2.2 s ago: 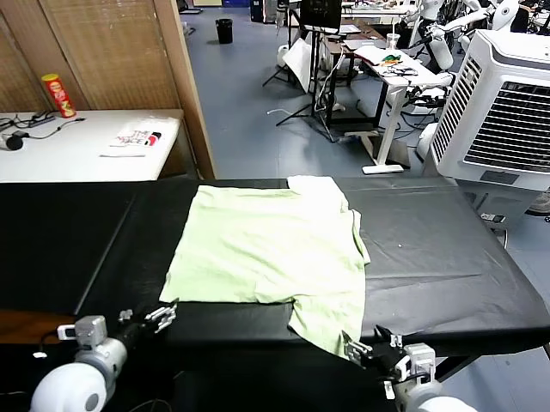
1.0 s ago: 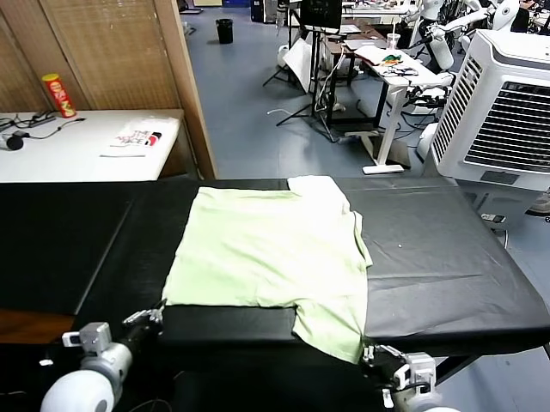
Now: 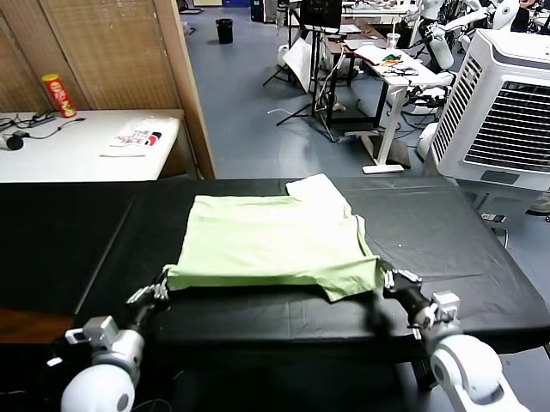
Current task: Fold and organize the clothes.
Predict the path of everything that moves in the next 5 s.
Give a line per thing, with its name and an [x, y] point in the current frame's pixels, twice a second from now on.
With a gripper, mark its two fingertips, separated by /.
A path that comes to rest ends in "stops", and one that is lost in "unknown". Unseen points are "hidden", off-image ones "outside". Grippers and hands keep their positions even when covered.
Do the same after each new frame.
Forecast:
light green polo shirt: [277, 240] [275, 238] [272, 236] [271, 235] [270, 237] [270, 244] [272, 258] [273, 272] [273, 278] stops
robot's left gripper: [168, 267]/[171, 266] [168, 255]/[170, 255] [151, 259]/[178, 256] [154, 278]/[184, 274] [168, 278]/[172, 277] [164, 292]/[167, 292] [159, 328]/[162, 328] [132, 326]/[166, 324] [144, 250]/[177, 246] [171, 226]/[198, 223] [180, 227]/[206, 225]
robot's right gripper: [373, 246]/[370, 246] [356, 239]/[353, 240] [373, 253]/[345, 260] [362, 272]/[346, 276] [362, 275]/[360, 276] [378, 305]/[376, 306] [380, 330]/[375, 331] [398, 296]/[364, 306] [382, 220]/[352, 225] [361, 212]/[335, 215] [346, 215]/[323, 217]

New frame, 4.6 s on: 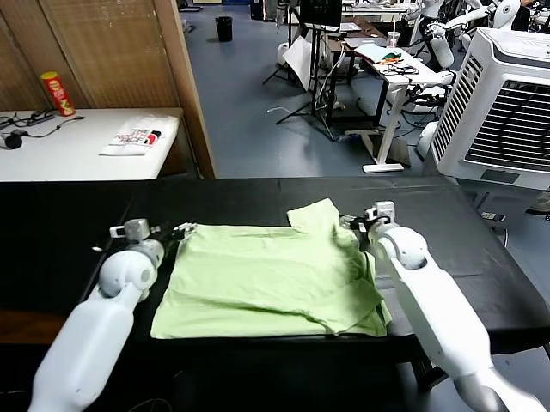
light green polo shirt: [273, 278] [273, 278] [270, 275] [267, 271] [267, 279] [267, 287] [267, 294] stops
robot's left gripper: [174, 224]/[201, 222] [180, 227]/[206, 225] [195, 226]/[197, 226] [182, 218]/[185, 218] [174, 234]/[176, 234] [166, 260]/[168, 260] [165, 285]/[168, 285] [150, 278]/[182, 280] [158, 269]/[189, 265] [172, 270]/[180, 269] [173, 265]/[176, 265]
robot's right gripper: [357, 213]/[332, 215] [343, 216]/[324, 218] [330, 212]/[328, 213] [339, 205]/[337, 206] [350, 238]/[347, 238] [352, 269]/[350, 270] [353, 271]/[349, 272] [373, 246]/[344, 255] [360, 240]/[332, 247] [351, 245]/[338, 248] [348, 247]/[342, 248]

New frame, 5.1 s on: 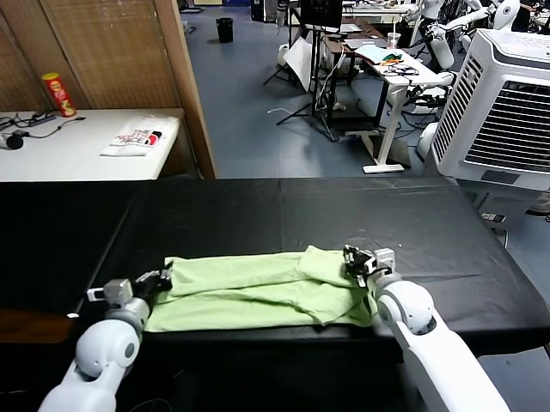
light green polo shirt: [265, 290] [265, 290] [265, 290] [263, 289] [200, 288] [202, 286] [214, 286] [223, 286] [227, 288] stops
robot's left gripper: [171, 263]/[176, 263] [145, 268]/[176, 264] [149, 296]/[181, 289] [169, 293]/[173, 292] [102, 281]/[106, 281] [134, 267]/[138, 267] [231, 269]/[235, 269] [251, 267]/[255, 267] [243, 270]/[273, 267] [174, 271]/[208, 267] [162, 275]/[195, 269]
robot's right gripper: [352, 246]/[339, 248] [361, 245]/[332, 251] [355, 243]/[326, 251] [356, 244]/[326, 251] [358, 245]/[328, 252] [362, 251]/[332, 258] [366, 258]/[336, 264] [360, 260]/[329, 267] [335, 255]/[306, 265] [290, 249]/[262, 261] [294, 241]/[266, 251]

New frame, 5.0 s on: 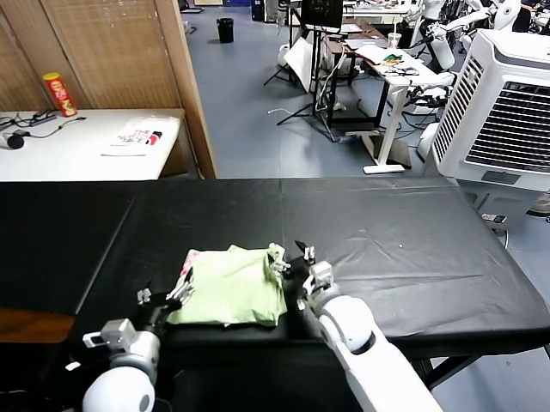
light green polo shirt: [229, 287] [229, 287] [230, 287] [209, 283] [131, 275] [107, 264] [159, 273] [199, 281] [199, 281] [220, 272] [232, 267]
robot's left gripper: [162, 275]/[195, 269] [169, 281]/[194, 269] [182, 281]/[193, 275] [170, 276]/[173, 275] [90, 266]/[94, 266] [60, 233]/[65, 233] [188, 246]/[192, 246] [219, 252]/[254, 257] [183, 257]/[221, 260] [170, 262]/[208, 263] [166, 269]/[204, 269]
robot's right gripper: [294, 241]/[266, 251] [300, 239]/[270, 250] [300, 242]/[269, 254] [313, 247]/[282, 258] [318, 250]/[287, 260] [318, 253]/[287, 263] [333, 257]/[301, 265] [305, 265]/[275, 272] [267, 262]/[244, 265] [266, 250]/[264, 250] [306, 229]/[287, 239]

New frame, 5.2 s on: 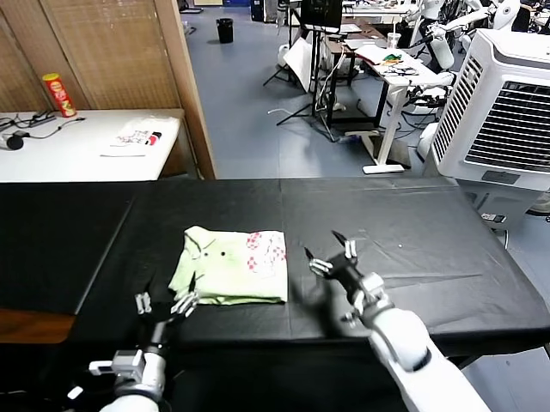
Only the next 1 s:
robot's left gripper: [162, 273]/[199, 272] [139, 313]/[179, 311] [113, 347]/[155, 344]
robot's right gripper: [329, 231]/[301, 245] [375, 283]/[338, 291] [411, 331]/[369, 332]

